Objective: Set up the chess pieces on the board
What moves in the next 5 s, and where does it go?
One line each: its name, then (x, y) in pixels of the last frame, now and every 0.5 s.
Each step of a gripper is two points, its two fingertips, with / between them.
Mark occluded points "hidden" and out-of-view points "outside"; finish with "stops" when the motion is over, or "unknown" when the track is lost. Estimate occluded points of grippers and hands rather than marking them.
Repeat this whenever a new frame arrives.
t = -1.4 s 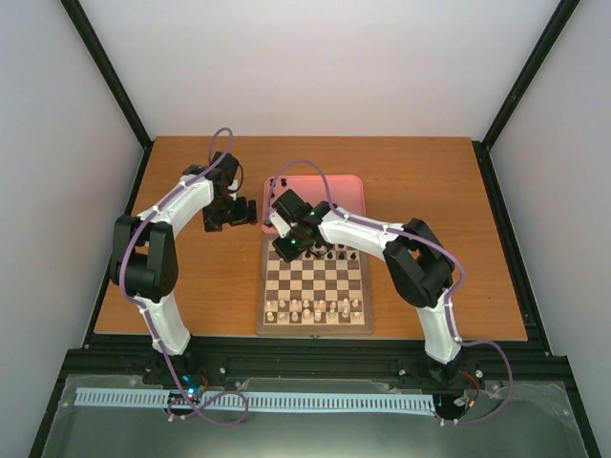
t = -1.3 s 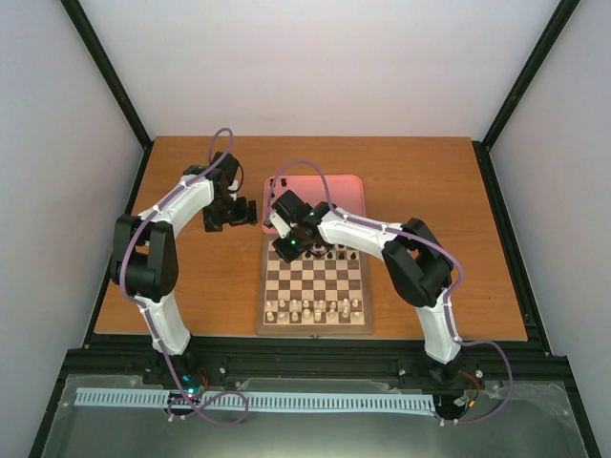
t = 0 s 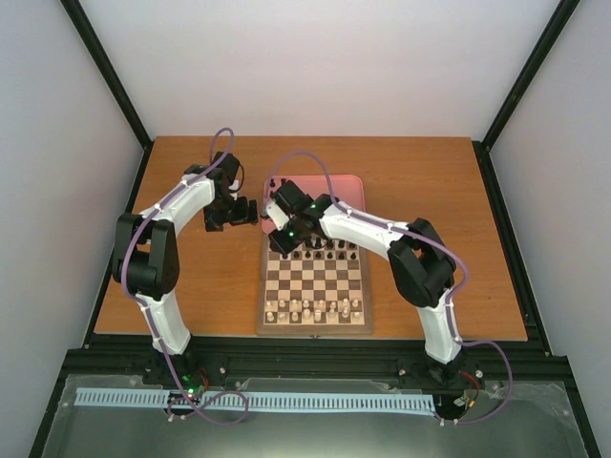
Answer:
robot's left gripper: (224, 229)/(255, 223) (224, 229)/(255, 223) (225, 228)/(256, 222) (225, 228)/(256, 222) (225, 228)/(256, 222) (224, 228)/(256, 223) (224, 228)/(255, 223) (222, 229)/(254, 224) (220, 228)/(252, 223) (219, 209)/(251, 203) (219, 221)/(251, 216)
robot's right gripper: (272, 248)/(278, 243) (270, 182)/(285, 176) (283, 183)/(297, 179) (280, 189)/(293, 185) (279, 183)/(290, 181) (283, 182)/(287, 182) (286, 183)/(290, 182) (276, 229)/(277, 228) (274, 219)/(283, 214) (282, 161)/(298, 155) (268, 187)/(285, 182)

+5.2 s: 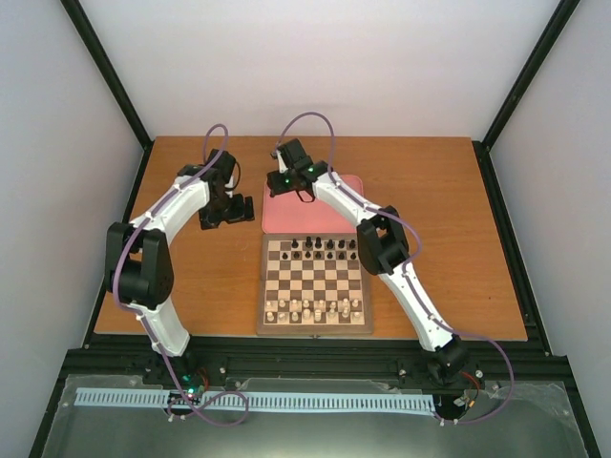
black rook: hidden hidden (272, 183) (272, 183) (272, 183) (272, 183) hidden hidden hidden hidden (274, 232)
robot's left gripper: (218, 225)/(250, 219) (218, 225)/(250, 219) (232, 186)/(261, 180) (260, 184)/(282, 181) (265, 184)/(282, 183) (269, 187)/(279, 186) (270, 185)/(277, 184) (271, 182)/(274, 182) (269, 181)/(271, 181) (260, 175)/(262, 175) (273, 234)/(276, 234)
robot's right gripper: (268, 185)/(284, 181) (267, 184)/(281, 182) (287, 156)/(305, 155) (347, 158)/(368, 159) (351, 168)/(372, 169) (351, 170)/(371, 170) (352, 169)/(372, 169) (350, 174)/(370, 174) (349, 175)/(369, 175) (350, 179)/(370, 178) (349, 180)/(373, 179)

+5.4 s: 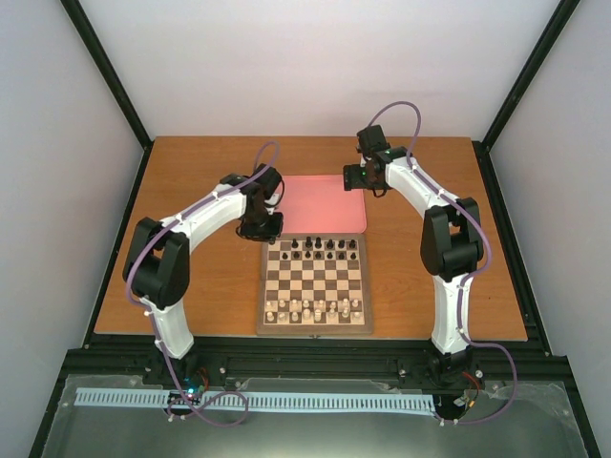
robot's left gripper: (272, 241)/(274, 241) (273, 245)/(275, 245) (274, 244)/(276, 245) (274, 243)/(276, 243) (269, 243)/(281, 244) (261, 232)/(283, 235) (270, 207)/(286, 208) (260, 196)/(273, 196) (267, 190)/(276, 190) (269, 194)/(276, 194) (272, 194)/(272, 194)

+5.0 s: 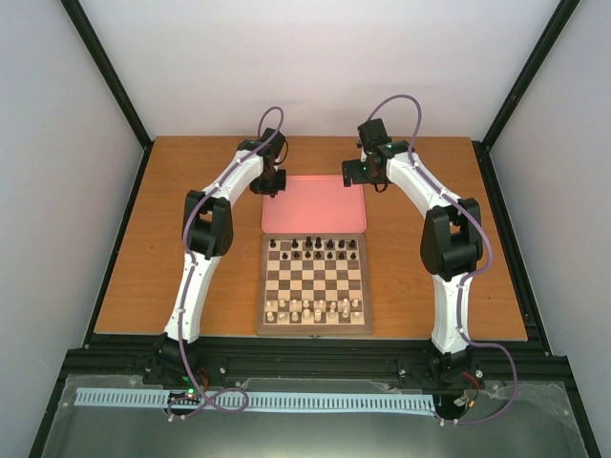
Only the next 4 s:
black pawn: (272, 195) (271, 213) (270, 231) (269, 250) (272, 252) stops
robot's left gripper: (272, 193)/(272, 193) (264, 185)/(265, 185) (262, 239)/(263, 239) (271, 248)/(271, 248) (275, 252)/(275, 252) (276, 254)/(276, 254) (275, 254)/(277, 254) (271, 254)/(278, 254) (262, 246)/(286, 248)

